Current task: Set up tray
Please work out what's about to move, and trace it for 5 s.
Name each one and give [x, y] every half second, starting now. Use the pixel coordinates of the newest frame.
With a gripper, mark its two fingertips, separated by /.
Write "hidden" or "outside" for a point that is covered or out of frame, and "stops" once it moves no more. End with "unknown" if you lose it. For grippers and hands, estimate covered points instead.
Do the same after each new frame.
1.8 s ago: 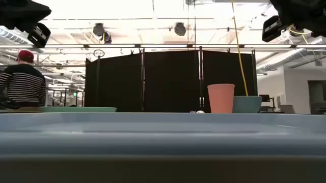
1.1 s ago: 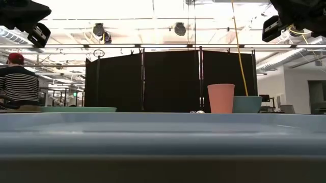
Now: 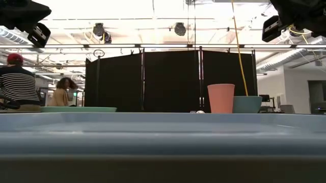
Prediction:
robot's left gripper: [50, 12]/[48, 10] [50, 12]/[48, 10] [50, 12]/[48, 10] [50, 12]/[48, 10] [52, 12]/[50, 11] [52, 12]/[51, 11] [53, 12]/[51, 11] [61, 10]/[60, 8] [69, 21]/[68, 20] [76, 38]/[76, 37] [81, 84]/[82, 83]
robot's right gripper: [267, 0]/[267, 0] [267, 1]/[267, 1] [265, 25]/[265, 25] [240, 51]/[240, 51] [189, 50]/[189, 50] [142, 63]/[140, 61] [123, 68]/[122, 65] [131, 64]/[129, 65] [178, 37]/[177, 38] [207, 38]/[205, 39] [212, 44]/[210, 45]

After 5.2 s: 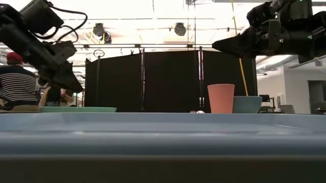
green plate: [78, 111] [78, 111] [78, 111] [78, 111] [78, 111] [78, 111] [79, 110] [84, 105] [95, 94] [107, 87] [121, 75]
robot's left gripper: [81, 91]/[83, 89] [82, 92]/[84, 92] [83, 99]/[87, 100] [82, 106]/[85, 107] [82, 111]/[85, 112] [86, 111]/[86, 112] [87, 111]/[87, 111] [91, 103]/[91, 103] [101, 88]/[101, 88] [112, 73]/[112, 73] [117, 55]/[117, 55]
robot's right gripper: [212, 42]/[210, 43] [211, 43]/[210, 44] [211, 45]/[210, 47] [211, 45]/[210, 47] [211, 45]/[210, 47] [211, 46]/[210, 47] [211, 46]/[210, 47] [210, 48]/[209, 49] stops

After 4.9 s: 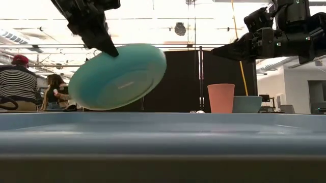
green plate: [117, 77] [138, 67] [152, 66] [168, 64] [192, 57] [191, 57] [182, 70] [197, 71] [196, 101] [187, 103] [185, 105]
robot's left gripper: [117, 56]/[117, 56] [131, 46]/[130, 46] [136, 31]/[135, 31] [149, 34]/[148, 33] [160, 26]/[160, 25] [154, 21]/[154, 20] [140, 50]/[139, 49] [144, 52]/[141, 48] [135, 99]/[131, 97] [133, 101]/[131, 100] [134, 103]/[130, 100]

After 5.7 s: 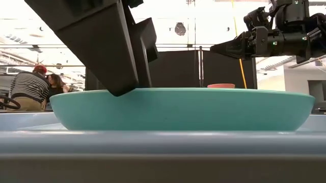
robot's left gripper: [140, 104]/[120, 88] [149, 84]/[131, 54] [158, 21]/[155, 8] [149, 26]/[148, 24] outside outside outside outside stops
robot's right gripper: [209, 46]/[209, 47] [209, 46]/[209, 47] [209, 49]/[209, 50] [204, 46]/[205, 45] [214, 34]/[215, 35] [228, 45]/[229, 46] [249, 72]/[247, 72] [253, 82]/[251, 82] [254, 89]/[252, 88] [252, 92]/[251, 91] [251, 93]/[250, 92]

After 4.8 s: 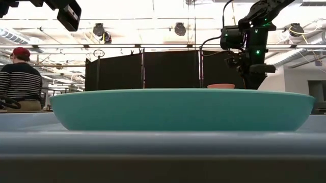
blue bowl: hidden hidden hidden hidden hidden [227, 56] [207, 32] [193, 25] [195, 35] [194, 39] [191, 43]
robot's right gripper: [251, 92]/[249, 92] [256, 98]/[254, 97] [252, 99]/[251, 98] [254, 96]/[254, 95] [249, 76]/[249, 76] [227, 52]/[227, 52] [216, 30]/[216, 30] [207, 13]/[207, 13] [220, 17]/[220, 17] [237, 21]/[237, 21] [236, 59]/[236, 59]

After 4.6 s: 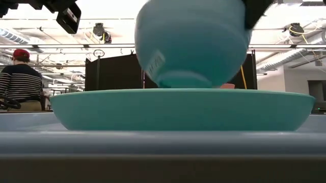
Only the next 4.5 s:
blue bowl: [193, 40] [190, 44] [187, 51] [183, 62] [183, 64] [181, 67] [180, 70] [181, 71] [179, 71] [178, 71]
robot's right gripper: [237, 32]/[237, 32] [237, 58]/[237, 58] [244, 48]/[244, 48] [246, 64]/[246, 64] [246, 65]/[246, 65] [245, 64]/[243, 64] [246, 65]/[234, 66] [248, 68]/[235, 68] [238, 32]/[226, 33] [222, 29]/[215, 31]

